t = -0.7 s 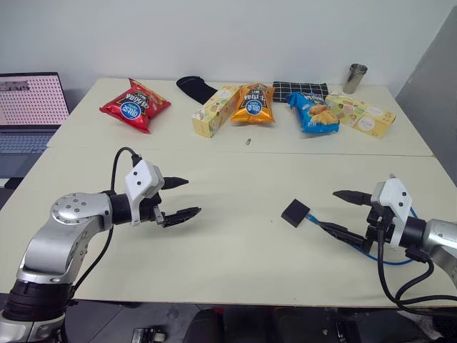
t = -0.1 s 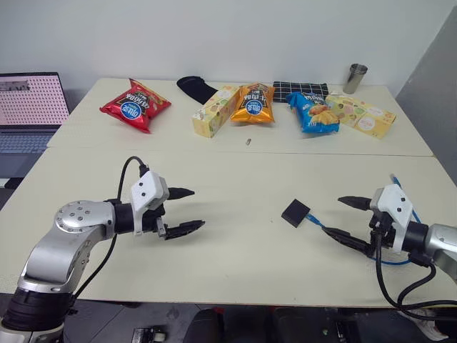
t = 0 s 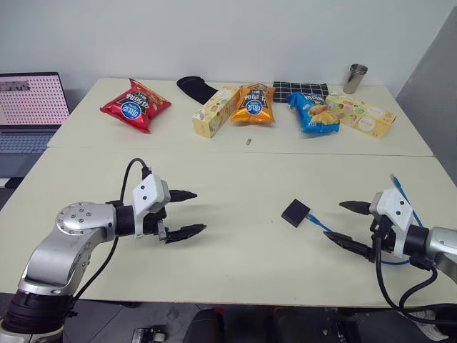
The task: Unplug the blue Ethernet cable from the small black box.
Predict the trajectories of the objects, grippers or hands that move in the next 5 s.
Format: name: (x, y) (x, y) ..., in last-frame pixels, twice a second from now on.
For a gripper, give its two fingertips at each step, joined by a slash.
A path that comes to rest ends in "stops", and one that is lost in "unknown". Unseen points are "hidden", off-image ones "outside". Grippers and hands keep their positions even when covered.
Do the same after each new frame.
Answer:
small black box: (296, 213) (296, 213) (296, 213) (280, 206) (252, 198) (241, 200) (240, 205) (239, 211) (238, 212) (238, 213) (237, 216)
blue Ethernet cable: (378, 230) (378, 230) (378, 230) (366, 219) (343, 201) (332, 197) (332, 200) (331, 204) stops
left gripper: (197, 196)/(207, 226) (210, 206)/(215, 240) (218, 210)/(222, 245) (220, 197)/(230, 222) (235, 191)/(243, 204) (244, 195)/(247, 204) (243, 200)/(244, 209) (242, 205)/(241, 213) (242, 206)/(241, 214) stops
right gripper: (339, 204)/(323, 232) (332, 211)/(315, 236) (319, 214)/(308, 228) (296, 201)/(293, 207) (268, 187)/(268, 193) (259, 185)/(258, 195) (261, 188)/(259, 203) (264, 191)/(260, 212) (259, 197)/(255, 215) (255, 202)/(251, 215) (253, 208)/(251, 214)

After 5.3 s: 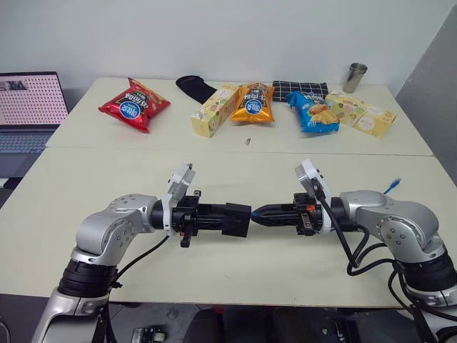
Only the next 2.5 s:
small black box: (236, 220) (213, 205) (209, 179) (194, 164) stops
blue Ethernet cable: (331, 206) (348, 200) (359, 197) stops
left gripper: (241, 214)/(240, 222) (216, 199)/(217, 207) (211, 174)/(214, 181) (194, 159)/(202, 165) (180, 168)/(196, 178) (166, 175)/(184, 188)
right gripper: (252, 212)/(251, 218) (296, 178)/(296, 182) (309, 152)/(293, 164) (279, 161)/(264, 185) (281, 165)/(266, 190) (308, 171)/(291, 194)

